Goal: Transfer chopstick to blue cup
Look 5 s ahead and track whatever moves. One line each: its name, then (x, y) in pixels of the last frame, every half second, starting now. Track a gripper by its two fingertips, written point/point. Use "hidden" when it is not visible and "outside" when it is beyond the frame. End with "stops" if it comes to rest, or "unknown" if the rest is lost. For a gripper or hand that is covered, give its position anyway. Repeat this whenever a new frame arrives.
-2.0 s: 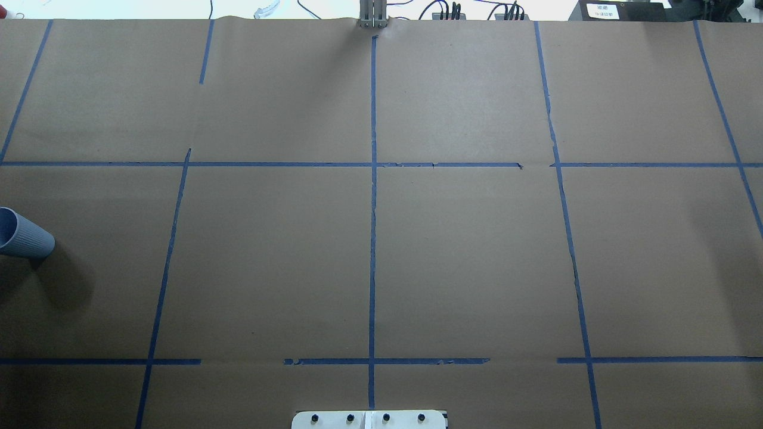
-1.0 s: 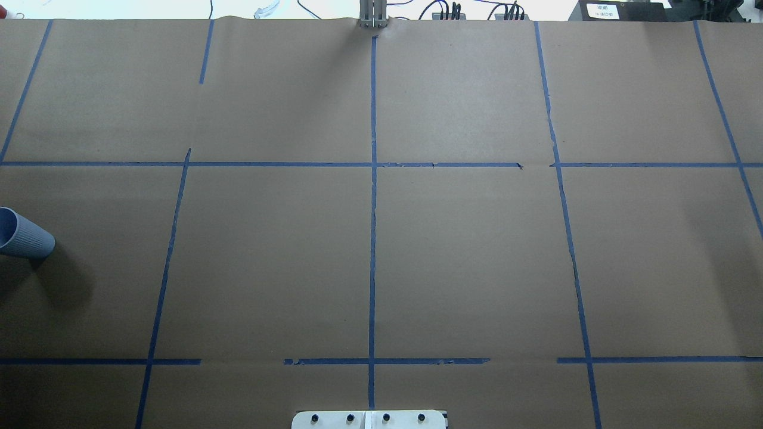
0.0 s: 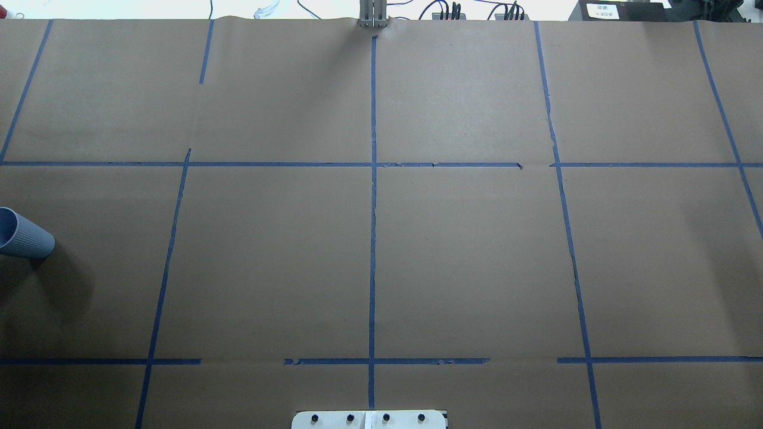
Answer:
blue cup: (20, 234) (20, 234) (25, 231) (105, 197) (253, 203) (356, 216) (374, 215) stops
robot's left gripper: outside outside outside (46, 200)/(48, 199) (250, 217)/(252, 216) (341, 225)/(343, 224) (352, 222)/(355, 221) (347, 224)/(358, 220) (307, 215)/(354, 198) (291, 216)/(338, 198) (286, 218)/(333, 200)

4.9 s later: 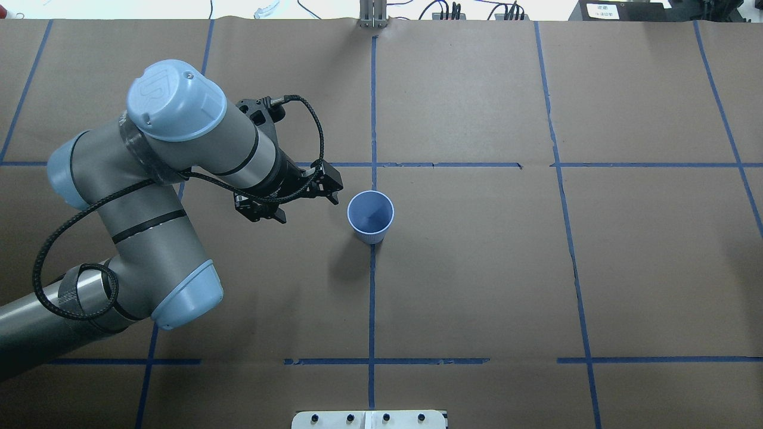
pink chopstick: hidden hidden hidden hidden hidden hidden hidden hidden (485, 164) (430, 166) (391, 174)
robot's left gripper: (286, 218)/(333, 200) (285, 218)/(333, 200) (281, 220)/(328, 202) (277, 220)/(325, 203) (275, 221)/(322, 204) (276, 221)/(323, 204) (278, 220)/(325, 203) (271, 221)/(319, 204) (265, 220)/(312, 203) stops
robot's right gripper: outside outside outside outside outside outside outside outside (537, 161)/(542, 165) (402, 171)/(407, 174) (378, 177)/(383, 181)

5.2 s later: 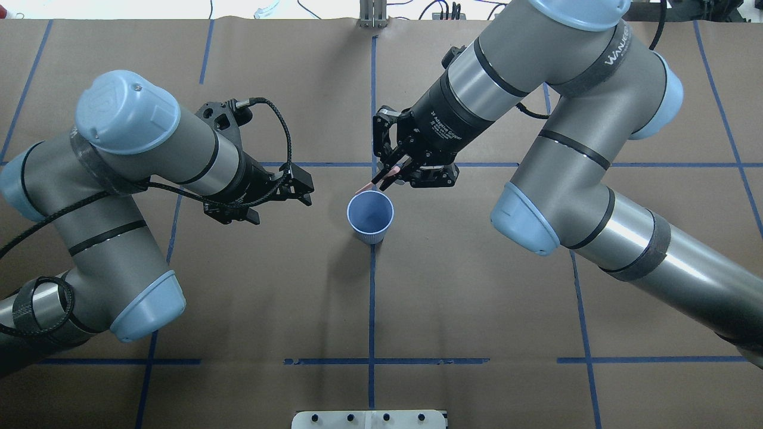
pink chopstick: (383, 176) (385, 199) (388, 210) (391, 212) stops
robot's left gripper: (260, 219)/(307, 201) (260, 219)/(307, 201) (257, 215)/(304, 197) (193, 211)/(241, 200) (82, 205)/(132, 204) outside outside outside outside outside outside
robot's right gripper: (377, 182)/(381, 186) (378, 191)/(383, 195) (373, 179)/(405, 205) (447, 132)/(490, 172) (590, 130)/(631, 158) (740, 147)/outside outside outside outside outside outside

